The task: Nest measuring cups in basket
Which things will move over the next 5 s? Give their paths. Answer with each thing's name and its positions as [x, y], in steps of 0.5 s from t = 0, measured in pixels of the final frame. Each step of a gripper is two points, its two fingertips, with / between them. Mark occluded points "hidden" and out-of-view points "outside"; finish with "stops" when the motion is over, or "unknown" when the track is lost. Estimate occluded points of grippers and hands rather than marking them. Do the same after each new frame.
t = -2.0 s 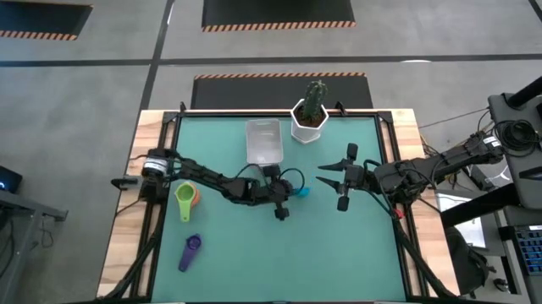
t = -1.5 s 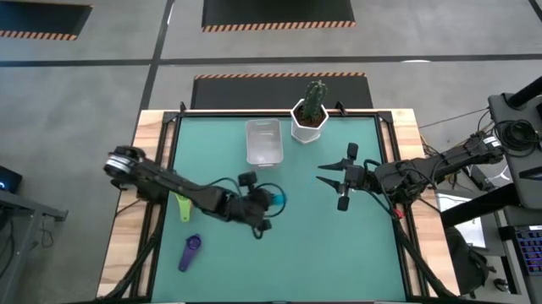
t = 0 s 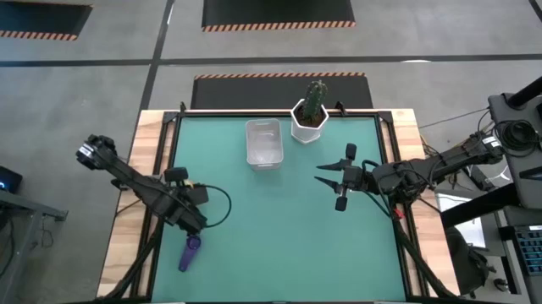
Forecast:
robot's left gripper: [191, 194]/[191, 194] [183, 188]/[183, 188] [183, 186]/[183, 187] [184, 191]/[186, 198] [194, 190]/[195, 194] [191, 196]/[191, 198] [189, 203]/[192, 212] [186, 201]/[188, 207] [186, 203]/[187, 203] stops

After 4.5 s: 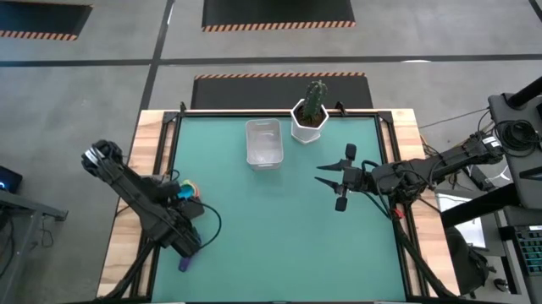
blue measuring cup: [182, 196] [187, 201] [190, 205] [191, 206] stops
green measuring cup: [186, 198] [189, 202] [192, 206] stops
orange measuring cup: [189, 198] [191, 201] [193, 203] [195, 204] stops
robot's left gripper: [187, 205]/[187, 205] [188, 206]/[188, 206] [190, 205]/[190, 205] [189, 203]/[189, 203] [187, 202]/[190, 209] [183, 204]/[187, 215] [193, 211]/[197, 221] [198, 210]/[201, 218] stops
robot's right gripper: [315, 176]/[317, 168] [315, 176]/[317, 168] [315, 176]/[317, 168] [315, 176]/[317, 168] [312, 179]/[314, 171] [291, 191]/[291, 183] [249, 205]/[247, 195] [225, 207]/[221, 195] [201, 212]/[198, 199] [196, 213]/[194, 206] [195, 210]/[195, 210]

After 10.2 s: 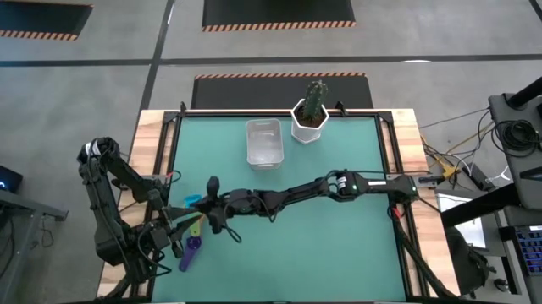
robot's left gripper: [199, 210]/[201, 215] [199, 210]/[201, 215] [199, 210]/[201, 215] [199, 210]/[201, 215] [199, 210]/[201, 215] [199, 210]/[201, 215] [199, 210]/[201, 215] [199, 210]/[201, 215] [198, 220]/[201, 224] [188, 227]/[190, 230] [192, 224]/[192, 224]
robot's right gripper: [189, 203]/[189, 203] [190, 202]/[190, 201] [192, 206]/[192, 204] [195, 212]/[194, 209] [198, 214]/[197, 211] [200, 217]/[198, 212] [203, 217]/[200, 208] [213, 215]/[211, 204] [248, 202]/[245, 192] [263, 206]/[261, 198] [271, 211]/[269, 205]

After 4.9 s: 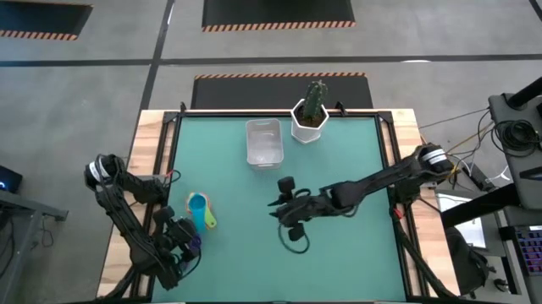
robot's left gripper: [191, 224]/[192, 224] [195, 226]/[195, 226] [199, 224]/[199, 224] [201, 223]/[201, 223] [203, 223]/[203, 223] [200, 227]/[200, 227] [204, 222]/[204, 222] stops

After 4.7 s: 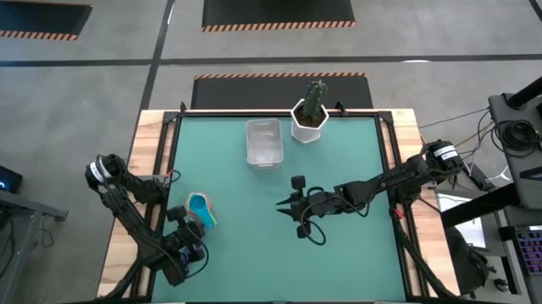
robot's left gripper: [203, 225]/[203, 225] [205, 223]/[205, 223] [203, 228]/[203, 228] [203, 224]/[203, 224] [199, 241]/[199, 241] [199, 258]/[199, 259] [196, 254]/[198, 262] [198, 249]/[201, 257] [199, 246]/[201, 252] [198, 255]/[199, 258] [185, 255]/[190, 260]
robot's right gripper: [275, 209]/[275, 206] [275, 209]/[275, 206] [275, 209]/[275, 206] [275, 209]/[275, 206] [276, 210]/[276, 206] [281, 210]/[280, 206] [287, 216]/[286, 212] [294, 216]/[293, 212] stops

